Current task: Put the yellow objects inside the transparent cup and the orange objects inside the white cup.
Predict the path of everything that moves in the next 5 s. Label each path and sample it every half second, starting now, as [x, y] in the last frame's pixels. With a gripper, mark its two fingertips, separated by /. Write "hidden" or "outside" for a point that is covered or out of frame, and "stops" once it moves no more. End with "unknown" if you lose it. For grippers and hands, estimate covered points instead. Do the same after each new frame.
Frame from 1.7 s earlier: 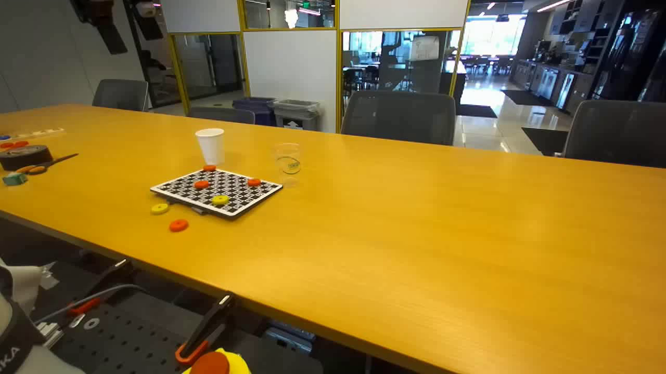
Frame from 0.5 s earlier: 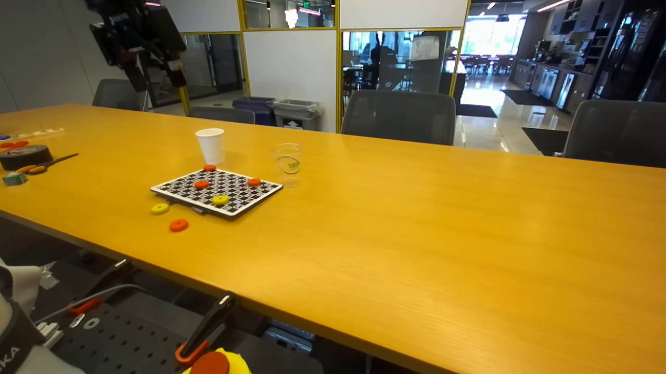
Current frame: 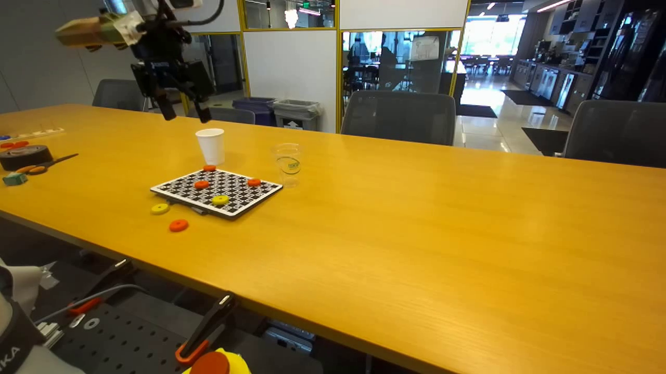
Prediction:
yellow ring: [221, 201] [221, 201] [221, 201] [221, 201] [221, 201] [221, 201] [221, 201] [221, 199] [235, 182] [255, 155] [274, 138]
gripper: [206, 121]/[173, 119] [217, 164]/[187, 155] [216, 181]/[187, 171] [219, 190]/[193, 181] [223, 197]/[199, 187] [229, 201]/[206, 190] [230, 204]/[210, 194] [228, 202]/[219, 197] [232, 196]/[222, 191] [261, 158]/[251, 154] [285, 130]/[274, 127]

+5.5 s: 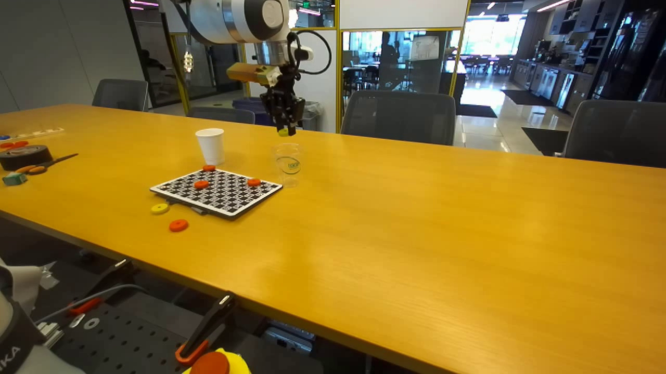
yellow ring: [285, 132] [288, 155] [291, 179] stops
orange ring: [254, 183] [254, 183] [254, 183] [254, 183] [254, 183] [254, 183] [254, 183] [254, 183] [252, 181] [250, 179] [243, 162]
gripper: [292, 134]/[282, 131] [297, 141]/[284, 138] [296, 139]/[273, 133] [267, 141]/[244, 135] [243, 153]/[223, 144] [254, 171]/[240, 160] [261, 181]/[249, 170] [261, 184]/[251, 173] [260, 185]/[252, 177] [257, 185]/[253, 180] [249, 165]/[242, 161]

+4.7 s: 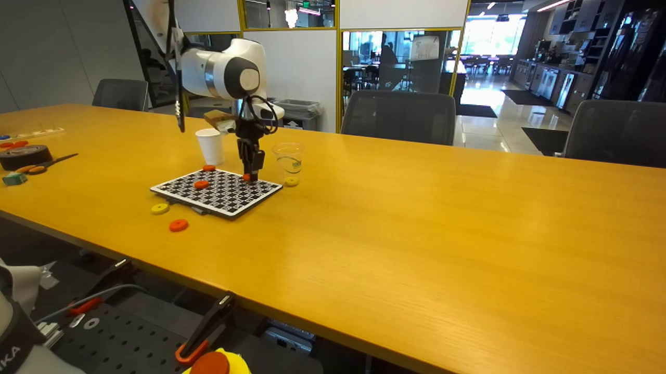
orange ring: [249, 178] [238, 148] [226, 128] [220, 128] [215, 128] hidden hidden hidden hidden hidden hidden
gripper: [254, 180]/[249, 176] [244, 150]/[236, 147] [232, 130]/[222, 128] [217, 124]/[205, 122] [216, 126]/[204, 125] [222, 128]/[205, 127] [225, 126]/[199, 123] [214, 129]/[188, 126] [214, 147]/[189, 145] [221, 160]/[196, 158] [222, 163]/[197, 161]

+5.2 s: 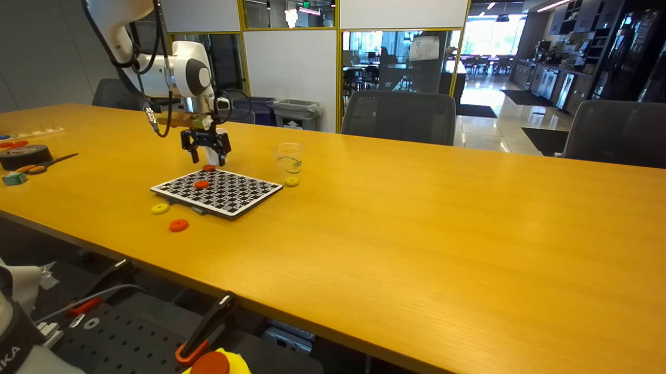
orange ring: [209, 168] [209, 168] [209, 168] [212, 168] [217, 154] [213, 136] [208, 125] [210, 125] hidden hidden hidden
gripper: [222, 165]/[198, 162] [223, 168]/[199, 165] [221, 170]/[204, 168] [220, 169]/[209, 168] [226, 156]/[216, 155] [218, 132]/[207, 131] [216, 126]/[205, 125] [219, 126]/[207, 125] [222, 129]/[203, 127] [224, 125]/[199, 123] [218, 140]/[195, 137]

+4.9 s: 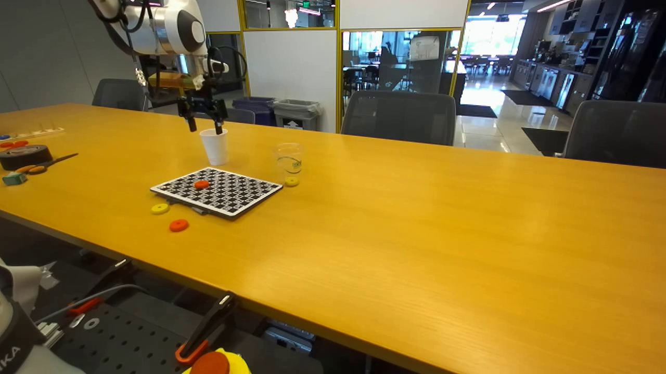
orange ring: [201, 185] [201, 185] [201, 185] [201, 185] [201, 185] [201, 185] [201, 185] [204, 172] [210, 145] [210, 131] [210, 128]
gripper: [219, 133]/[195, 131] [220, 162]/[198, 158] [224, 179]/[206, 172] [217, 188]/[199, 180] [213, 190]/[196, 181] [212, 187]/[196, 178] [209, 188]/[198, 183] [208, 183]/[200, 179] [217, 149]/[208, 146] [217, 132]/[206, 130] [216, 130]/[205, 128]

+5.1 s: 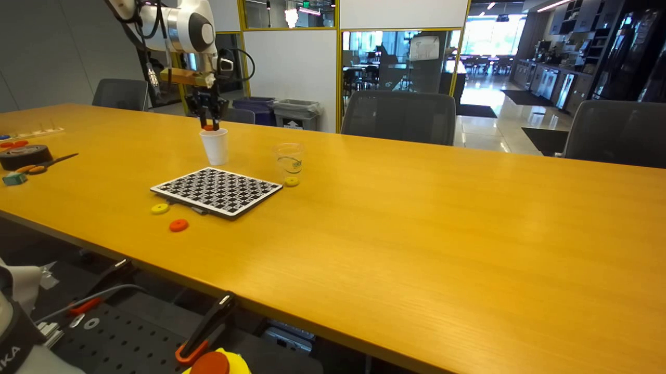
gripper: [217, 129]/[206, 128] [222, 129]/[206, 127] [225, 128]/[201, 125] [217, 135]/[193, 132] [206, 158]/[184, 153] [194, 182]/[171, 175] [181, 192]/[158, 183] [179, 197]/[158, 187] [179, 203]/[158, 192] [172, 207]/[150, 197] [169, 208]/[147, 198]

